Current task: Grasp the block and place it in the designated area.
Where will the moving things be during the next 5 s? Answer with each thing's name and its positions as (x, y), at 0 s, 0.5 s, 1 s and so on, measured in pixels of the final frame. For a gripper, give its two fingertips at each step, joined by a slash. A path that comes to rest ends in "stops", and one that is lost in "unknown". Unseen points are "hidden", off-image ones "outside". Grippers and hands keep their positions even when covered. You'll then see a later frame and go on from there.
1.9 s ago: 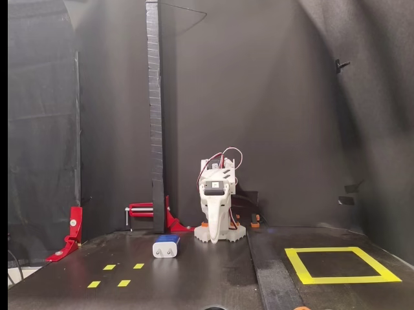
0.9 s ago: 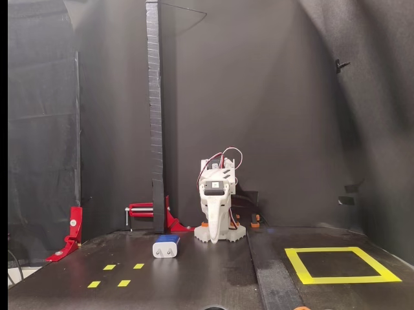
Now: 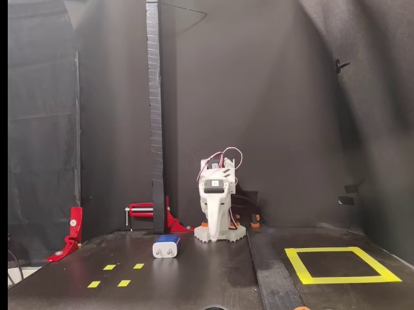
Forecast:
gripper: (215, 243)/(215, 243) (211, 195)/(211, 195) (203, 178)/(203, 178) (145, 185)/(145, 185) (121, 180)/(121, 180) (117, 181)/(117, 181) (125, 192)/(125, 192) (141, 204)/(141, 204) (153, 206)/(153, 206) (156, 209)/(156, 209) (153, 210)/(153, 210)

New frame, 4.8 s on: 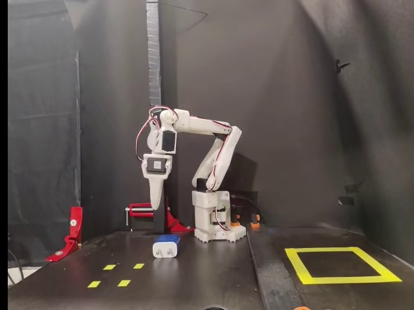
gripper: (154, 210)/(154, 210) (154, 210)/(154, 210) (162, 210)/(162, 210) (160, 211)/(160, 211) (155, 211)/(190, 212) (151, 216)/(192, 218) (154, 234)/(195, 236) (153, 239)/(193, 243) (155, 248)/(195, 252) (152, 251)/(191, 256) (151, 254)/(188, 260)

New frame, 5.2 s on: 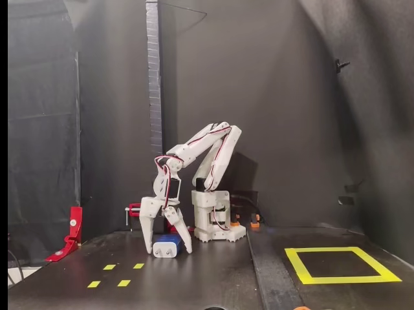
blue and white charger block: (167, 246) (160, 247) (158, 247) (163, 246) (171, 238) (166, 220) (162, 202) (164, 201) (181, 212) (217, 217) (260, 217)
gripper: (151, 254)/(186, 260) (153, 257)/(177, 261) (153, 257)/(175, 260) (156, 255)/(178, 259) (159, 246)/(181, 247) (151, 231)/(174, 231) (151, 205)/(175, 205) (153, 207)/(177, 206) (167, 221)/(193, 221) (203, 234)/(231, 234) (250, 232)/(279, 231)

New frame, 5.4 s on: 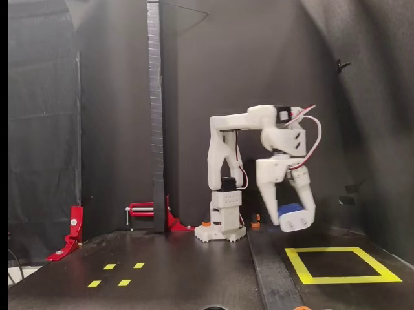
blue and white charger block: (294, 218) (310, 214) (318, 227) (324, 246) (328, 254) stops
gripper: (279, 227)/(307, 226) (296, 222)/(322, 221) (304, 235)/(331, 233) (313, 255)/(340, 254) (313, 262)/(339, 263) (311, 260)/(352, 262) (308, 256)/(354, 258) (303, 223)/(350, 223) (299, 211)/(345, 210) (299, 212)/(300, 212) (299, 211)/(299, 211)

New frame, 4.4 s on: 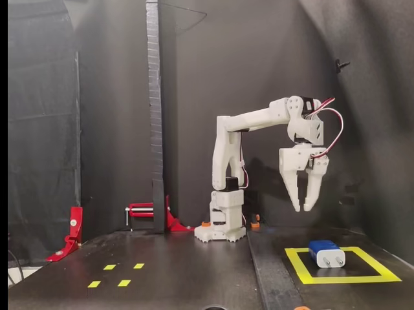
gripper: (299, 212)/(304, 212) (299, 211)/(299, 211) (298, 211)/(298, 211) (278, 217)/(278, 217) (216, 223)/(216, 223) (207, 212)/(207, 212) (211, 193)/(211, 193) (212, 201)/(212, 201) (212, 233)/(212, 233) (214, 245)/(214, 244) (214, 245)/(214, 244)

